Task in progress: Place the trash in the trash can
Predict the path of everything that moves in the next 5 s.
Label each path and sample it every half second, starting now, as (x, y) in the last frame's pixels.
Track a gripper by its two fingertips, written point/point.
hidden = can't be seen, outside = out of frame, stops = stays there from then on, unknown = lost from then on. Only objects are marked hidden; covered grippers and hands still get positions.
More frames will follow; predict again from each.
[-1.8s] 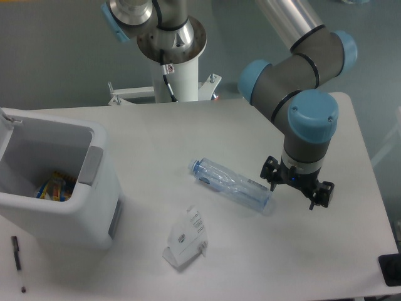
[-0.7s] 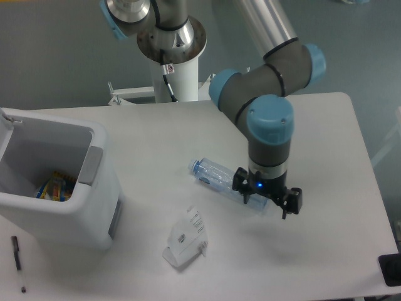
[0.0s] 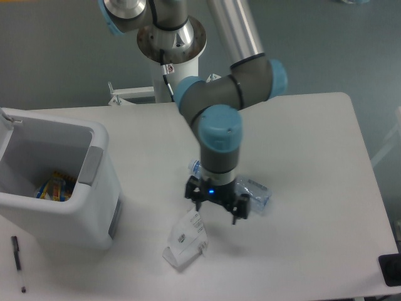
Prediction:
white plastic wrapper: (187, 240) (187, 240) (187, 244) (187, 247) (186, 252) (185, 256) (184, 258) (152, 237) (109, 208) (68, 182) (38, 172)
gripper: (235, 220)/(201, 208) (203, 224)/(173, 209) (200, 229)/(180, 219) (192, 226)/(192, 226) (193, 226)/(193, 226) (198, 236)/(198, 236) (200, 235)/(200, 235) (173, 218)/(173, 218) (122, 185)/(122, 185) (90, 164)/(89, 163) (53, 151)/(51, 149)

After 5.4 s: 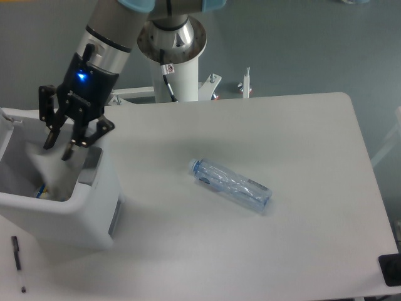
white plastic wrapper: (54, 170) (62, 183) stops
gripper: (77, 160)/(37, 134) (120, 165)/(76, 143) (172, 172)/(126, 156) (216, 185)/(176, 186) (249, 193)/(215, 204) (258, 187)/(232, 206) (272, 186)/(251, 207) (266, 187)/(247, 210) (262, 183)/(245, 207) (263, 184)/(246, 208) (263, 187)/(250, 209)

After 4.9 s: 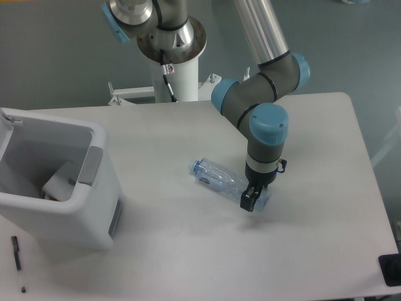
clear plastic bottle: (232, 186) (232, 186) (233, 187) (241, 189) (250, 197) (249, 210) (241, 216) (212, 218) (161, 210) (108, 199) (61, 191)
gripper: (263, 187)/(249, 209) (265, 190)/(253, 210) (263, 195)/(256, 207) (274, 197)/(267, 209) (288, 206)/(278, 218) (285, 225)/(271, 236) (275, 231)/(257, 239) (239, 242)/(215, 243) (187, 236)/(158, 227) (97, 223)/(67, 209) (29, 218)/(1, 201)

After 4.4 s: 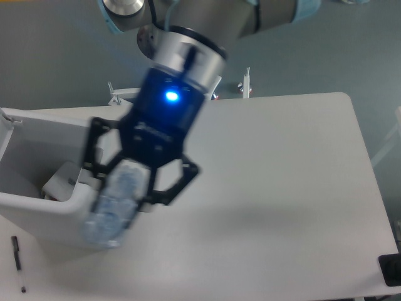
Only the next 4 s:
clear plastic bottle: (118, 201) (71, 193) (25, 185) (23, 182) (67, 169) stops
gripper: (124, 226)/(94, 212) (32, 219)/(4, 203) (11, 208)/outside (15, 203)/outside (58, 204)/(9, 169) (125, 209)/(73, 180) (194, 207)/(140, 183) (274, 208)/(225, 195) (289, 200)/(246, 186)

